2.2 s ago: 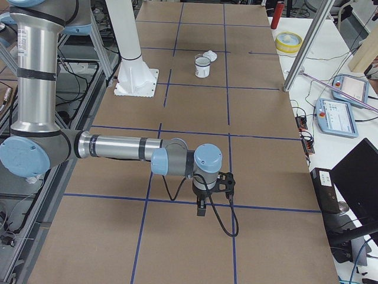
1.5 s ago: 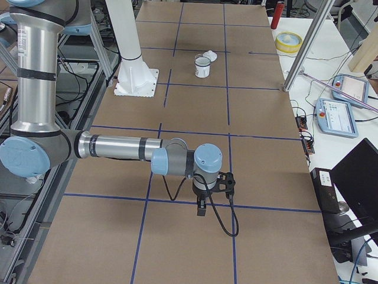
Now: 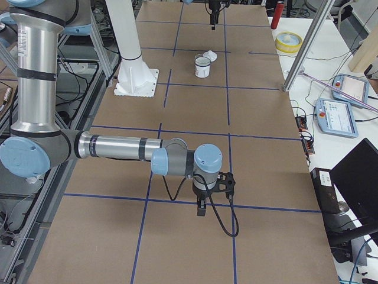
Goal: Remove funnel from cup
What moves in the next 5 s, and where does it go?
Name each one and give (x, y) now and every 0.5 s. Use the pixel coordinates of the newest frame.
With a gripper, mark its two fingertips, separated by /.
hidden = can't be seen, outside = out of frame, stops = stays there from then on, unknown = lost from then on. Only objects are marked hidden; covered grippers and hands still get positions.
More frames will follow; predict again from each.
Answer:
clear glass funnel: (203, 60) (203, 60) (203, 60) (203, 60) (203, 59) (203, 57) (203, 56) (211, 44) (222, 33) (239, 35) (238, 44)
robot's left gripper: (215, 27)/(212, 33) (211, 40)/(208, 46) (206, 48)/(203, 55) (205, 55)/(204, 60) (205, 58)/(204, 60) (205, 58)/(204, 58) (204, 54)/(204, 54) (211, 37)/(211, 37) (223, 29)/(222, 29) (240, 31)/(239, 32) (242, 42)/(242, 42)

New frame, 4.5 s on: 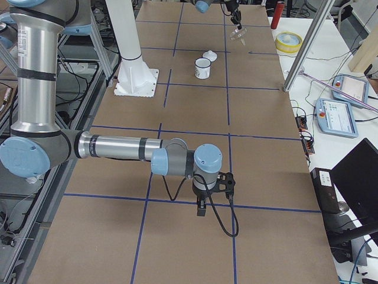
clear glass funnel: (239, 34) (238, 43) (237, 52) (237, 57) stops
robot's left gripper: (239, 31)/(238, 32) (243, 41)/(243, 41) (235, 53)/(234, 53) (233, 55)/(233, 55) (235, 55)/(235, 56) (235, 54)/(235, 57) (235, 50)/(234, 55) (228, 46)/(226, 50) (219, 44)/(217, 49) (214, 46)/(213, 53) (213, 48)/(212, 55)

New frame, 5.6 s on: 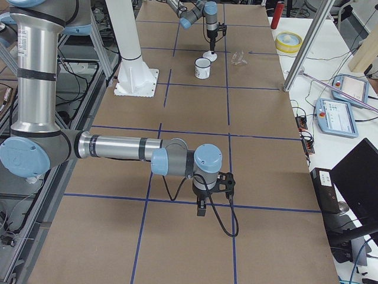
white lid with knob: (210, 56) (210, 56) (210, 56) (210, 56) (210, 56) (210, 56) (209, 55) (208, 53) (207, 50) (206, 41) (205, 43)
robot's left gripper: (212, 49)/(211, 56) (212, 50)/(211, 56) (211, 50)/(210, 56) (211, 51)/(210, 56) (210, 52)/(209, 57) (209, 53)/(208, 58) (208, 54)/(208, 57) (207, 52)/(206, 55) (207, 42)/(207, 45) (206, 32)/(206, 34) (203, 41)/(203, 44)

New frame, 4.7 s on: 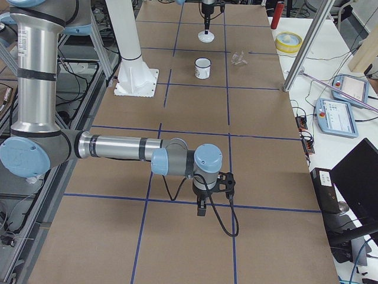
white lid with knob: (206, 37) (204, 49) (202, 58) stops
robot's left gripper: (205, 34)/(205, 37) (203, 49)/(203, 52) (200, 57)/(200, 60) stops

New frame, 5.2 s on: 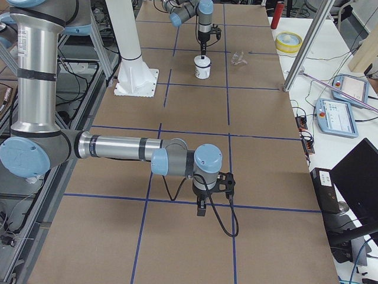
robot's left gripper: (201, 58)/(201, 61) (201, 58)/(201, 61) (201, 54)/(202, 62) (201, 55)/(201, 62) (198, 57)/(198, 64) (197, 60)/(197, 67) (196, 61)/(197, 68) (196, 56)/(196, 62) (209, 40)/(208, 46) (225, 22)/(222, 29) (227, 3)/(223, 9)

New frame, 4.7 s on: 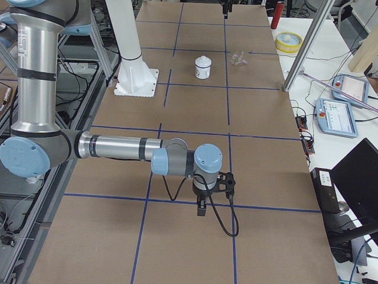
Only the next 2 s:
robot's left gripper: (228, 13)/(224, 19) outside/(220, 3) outside outside outside

